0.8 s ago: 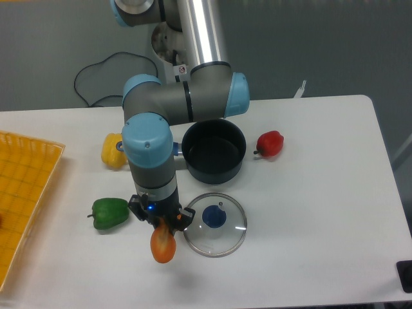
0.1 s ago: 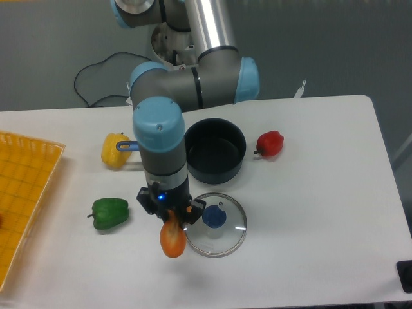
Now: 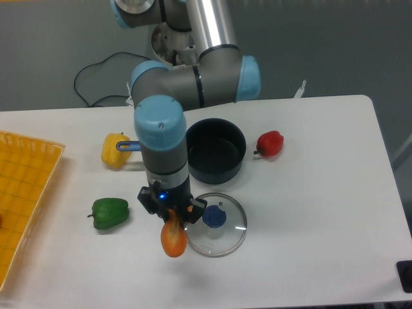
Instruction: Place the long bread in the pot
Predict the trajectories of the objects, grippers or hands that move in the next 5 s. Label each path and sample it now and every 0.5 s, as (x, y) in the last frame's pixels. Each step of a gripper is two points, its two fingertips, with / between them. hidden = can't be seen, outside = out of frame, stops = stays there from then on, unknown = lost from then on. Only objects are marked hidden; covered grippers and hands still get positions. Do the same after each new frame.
long orange bread: (174, 220) (185, 214) (189, 204) (193, 193) (197, 181) (198, 174) (198, 172) (198, 171) (199, 170) stops
gripper: (184, 226)/(168, 222) (196, 220)/(179, 216) (194, 215)/(178, 209) (198, 202)/(183, 194) (199, 192)/(187, 183) (197, 184)/(185, 175) (196, 183)/(184, 174) (196, 183)/(184, 174) (197, 182)/(186, 172) stops

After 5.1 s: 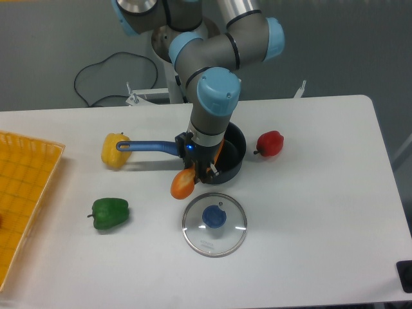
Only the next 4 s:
gripper: (197, 181)/(188, 170) (198, 182)/(189, 171) (199, 179)/(190, 168) (199, 177)/(191, 165) (199, 176)/(190, 165) (200, 178)/(190, 165) (203, 180)/(189, 161) (206, 183)/(186, 156) (212, 178)/(192, 150)

